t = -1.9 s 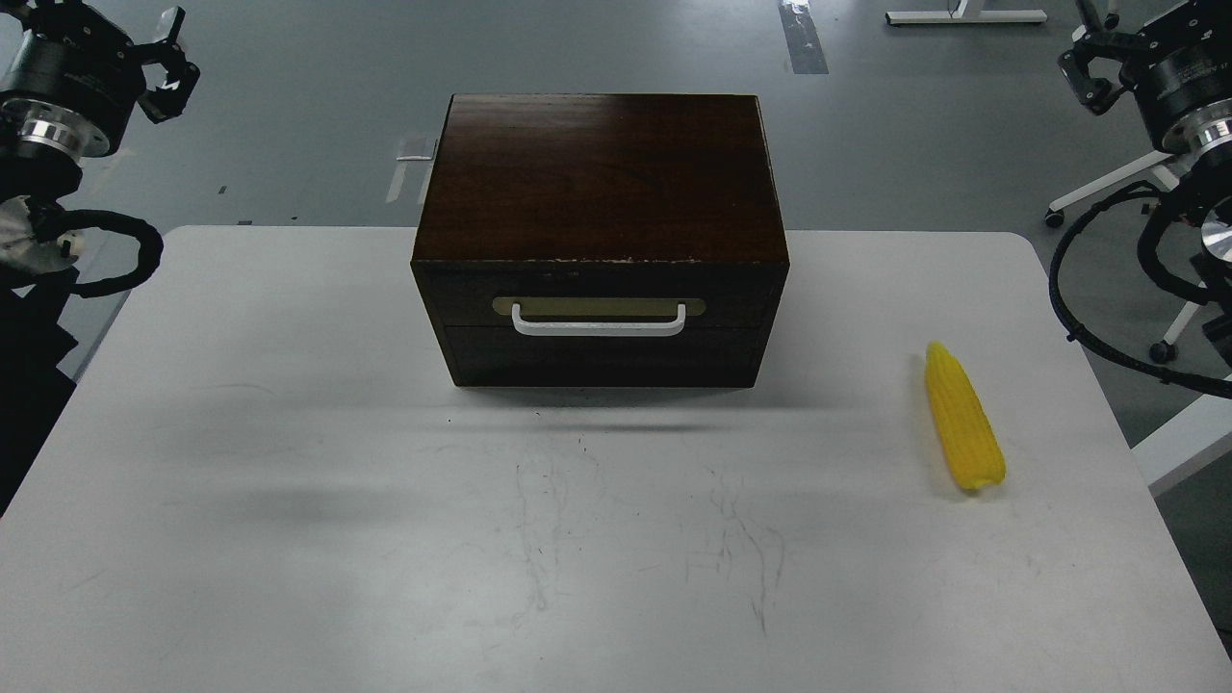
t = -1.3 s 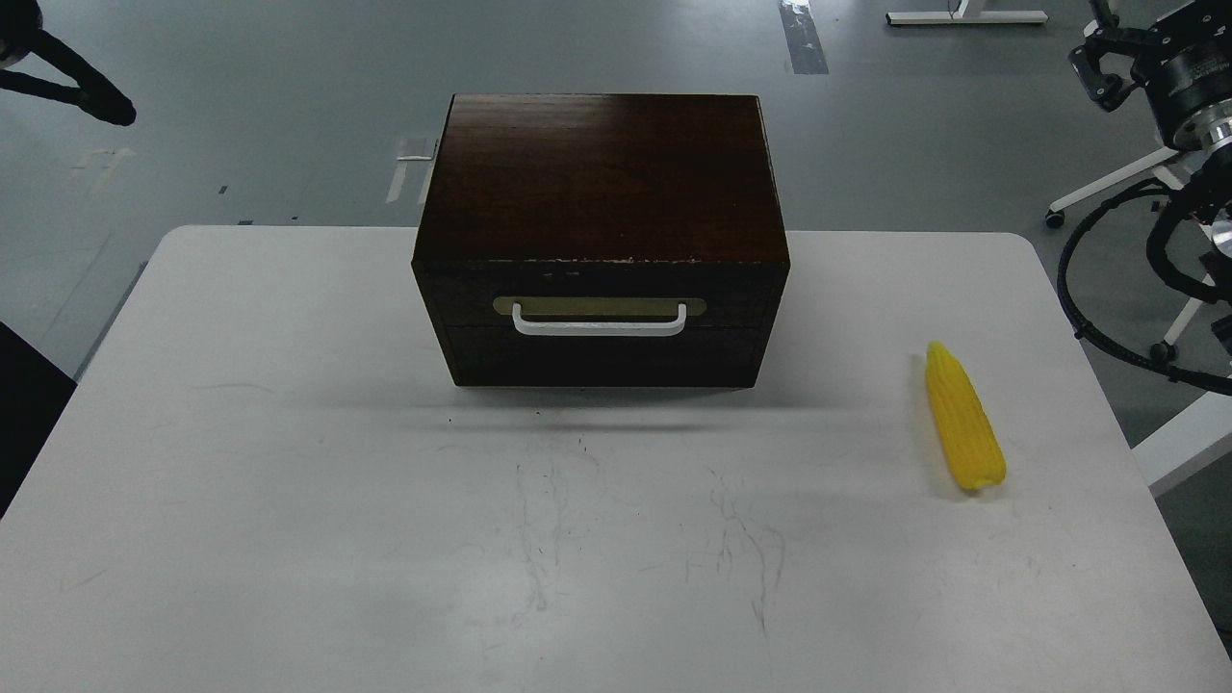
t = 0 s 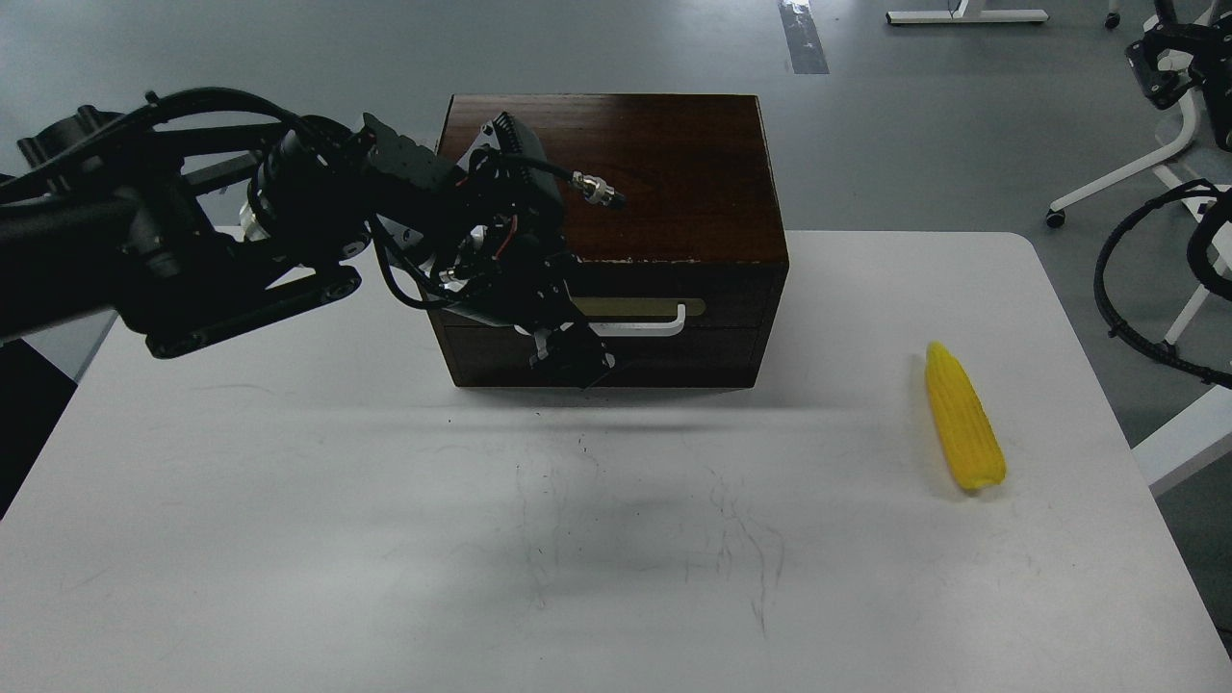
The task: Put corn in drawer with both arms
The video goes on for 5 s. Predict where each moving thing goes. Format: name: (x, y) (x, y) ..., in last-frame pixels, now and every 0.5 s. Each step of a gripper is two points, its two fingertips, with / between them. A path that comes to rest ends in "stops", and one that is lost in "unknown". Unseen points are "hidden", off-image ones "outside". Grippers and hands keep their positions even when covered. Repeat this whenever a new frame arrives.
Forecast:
wooden drawer with white handle: (601, 281) (601, 281) (601, 281) (601, 281) (601, 281) (602, 291) (602, 302) (601, 313) (601, 324) (601, 336) (603, 343)
robot's left gripper: (621, 367)/(596, 296) (602, 404)/(587, 329) (594, 395)/(585, 336) (587, 385)/(577, 328) (580, 389)/(571, 335) (590, 399)/(584, 356) (597, 416)/(593, 371) (595, 430)/(592, 384) (595, 450)/(594, 402) (591, 470)/(592, 420) (592, 496)/(595, 430)

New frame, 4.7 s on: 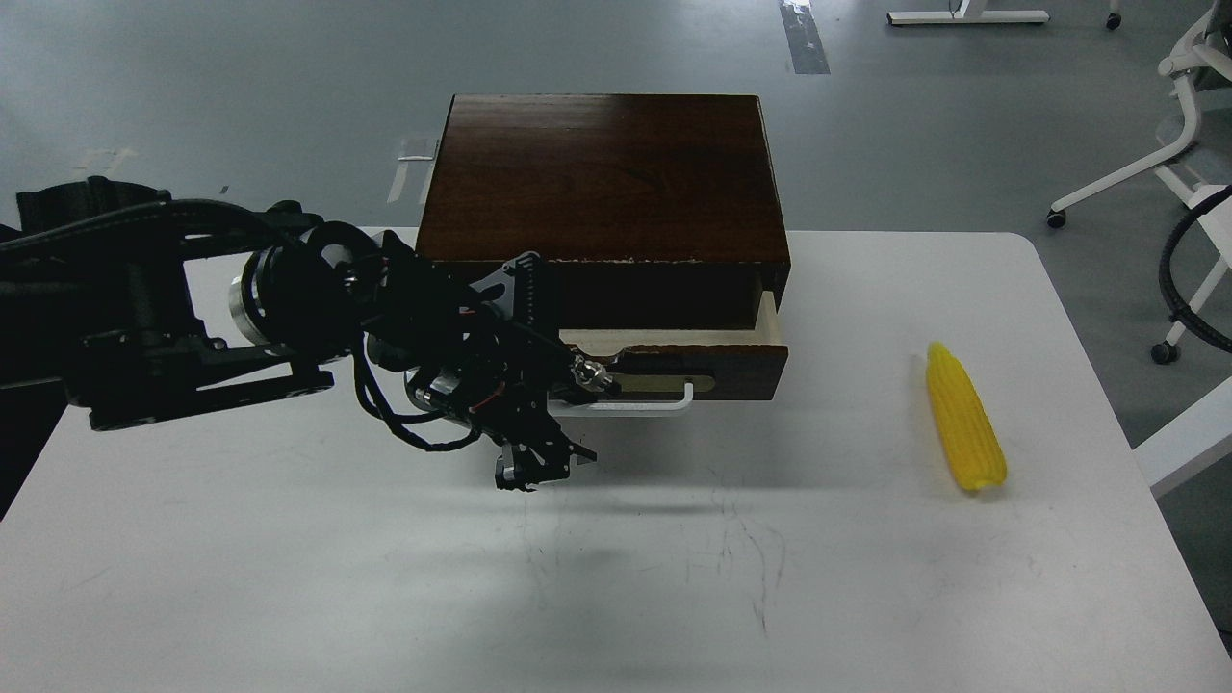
yellow corn cob: (964, 418) (964, 418) (964, 418) (964, 418) (964, 418) (964, 418) (964, 418) (964, 418) (964, 418) (975, 386) (955, 253)
robot's left gripper: (590, 482)/(591, 430) (593, 498)/(596, 432) (595, 487)/(597, 430) (600, 493)/(604, 438) (590, 496)/(595, 402) (658, 219)/(611, 186) outside outside outside outside outside
robot's right gripper: outside outside outside outside outside outside/(1216, 51) (1151, 19)/(1158, 103) (938, 268)/(999, 297) (953, 384)/(1020, 396) (958, 413)/(973, 415) (997, 263)/(1004, 264)

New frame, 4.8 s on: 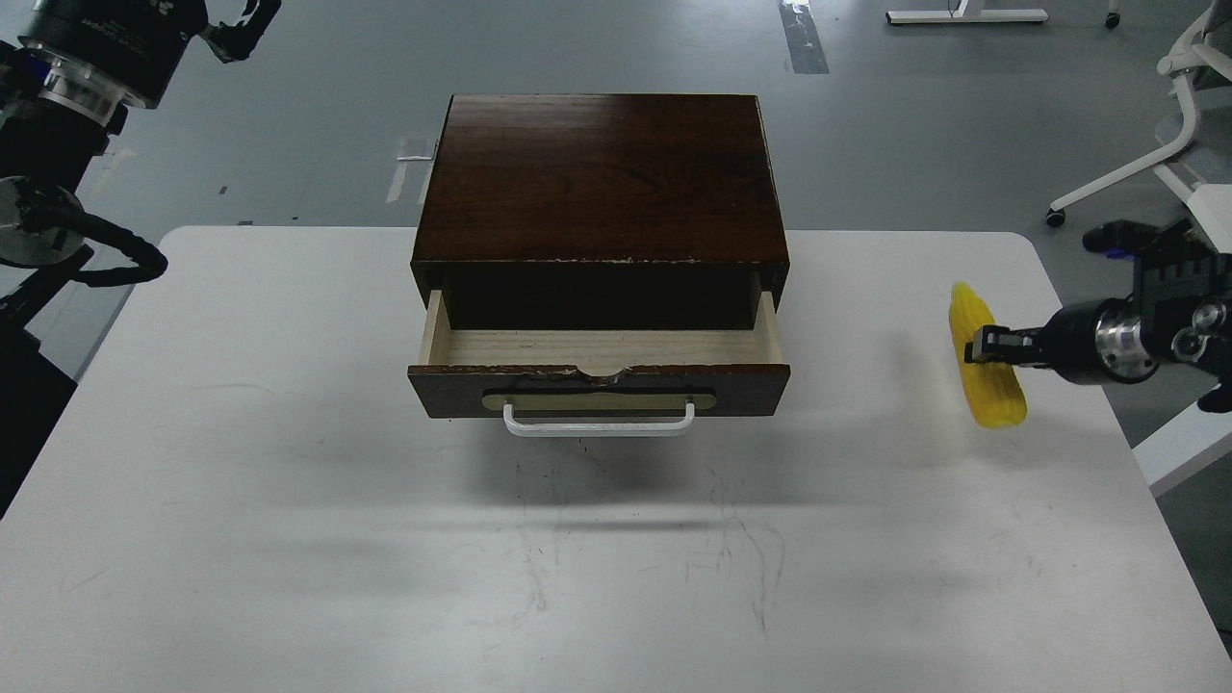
yellow corn cob: (986, 356) (899, 70) (597, 111) (599, 214) (616, 288) (613, 315) (607, 326) (602, 332) stops
robot's right gripper: (972, 374)/(980, 375) (916, 78)/(923, 79) (605, 119)/(609, 113) (613, 239)/(613, 232) (638, 319)/(640, 277) (630, 341)/(635, 275) (499, 284)/(538, 187) outside outside outside outside

